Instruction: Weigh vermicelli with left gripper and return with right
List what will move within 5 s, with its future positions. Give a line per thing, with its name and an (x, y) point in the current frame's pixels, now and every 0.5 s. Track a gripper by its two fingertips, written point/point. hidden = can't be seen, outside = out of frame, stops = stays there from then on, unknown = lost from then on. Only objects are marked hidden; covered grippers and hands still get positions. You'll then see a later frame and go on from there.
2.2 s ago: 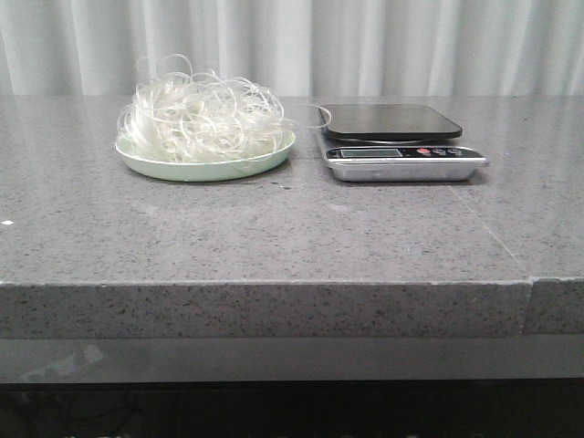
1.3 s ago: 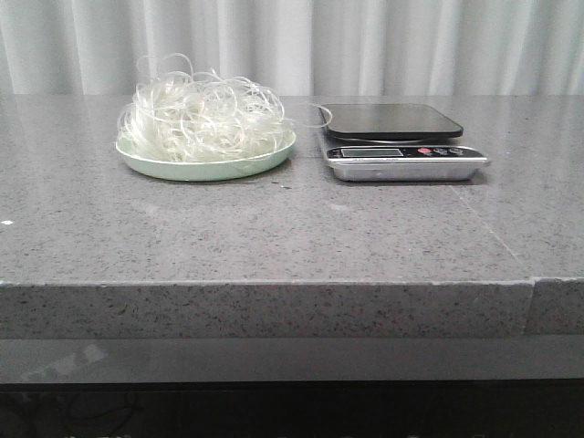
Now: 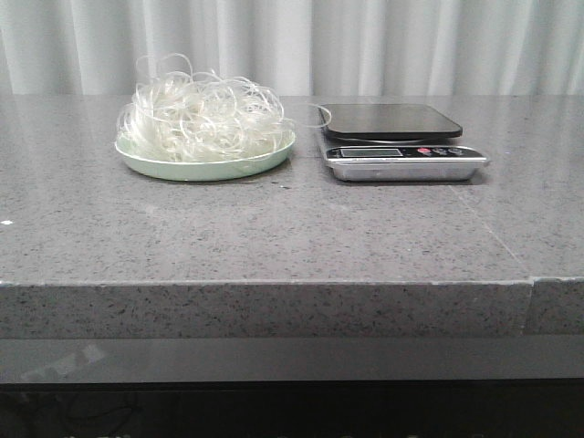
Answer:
white vermicelli bundle: (204, 120) (204, 120) (204, 120) (204, 120) (205, 121) (206, 123) (201, 103) (196, 55) (358, 18) (392, 57) (398, 84)
left gripper: outside outside outside outside (116, 97)/(173, 106) (136, 123)/(176, 128) (151, 126)/(166, 128) outside outside outside (359, 39)/(388, 38)

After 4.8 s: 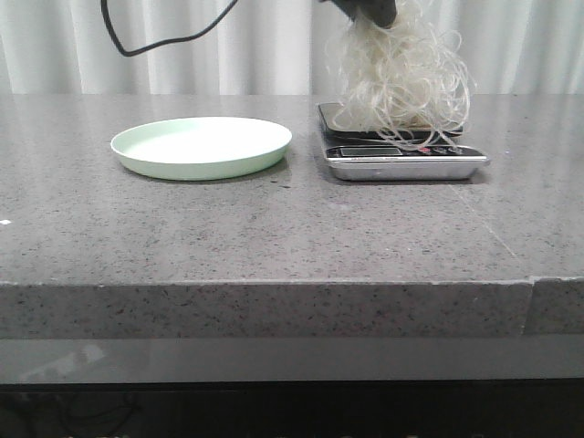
white vermicelli bundle: (402, 79) (391, 89) (373, 89) (370, 89) (370, 89) (370, 89) (370, 89) (370, 89) (369, 90) (367, 94) (369, 86)
left gripper: (370, 29)/(386, 26) (346, 51)/(391, 53) outside outside outside outside outside outside outside outside outside
right gripper: outside outside outside outside outside outside outside (479, 5)/(558, 6) (376, 36)/(438, 35) (349, 79)/(402, 76) (357, 58)/(391, 55)

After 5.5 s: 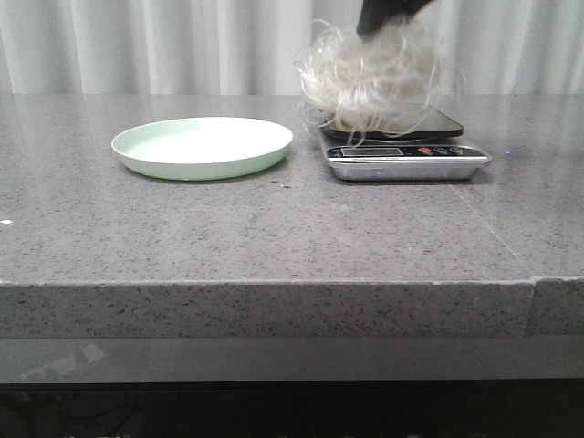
white vermicelli bundle: (370, 78) (270, 74) (171, 70) (188, 95) (202, 115) stops
right gripper: (364, 38)/(381, 35) (264, 25)/(278, 22) (164, 12)/(177, 9) (176, 30)/(208, 26) outside outside outside outside outside outside outside

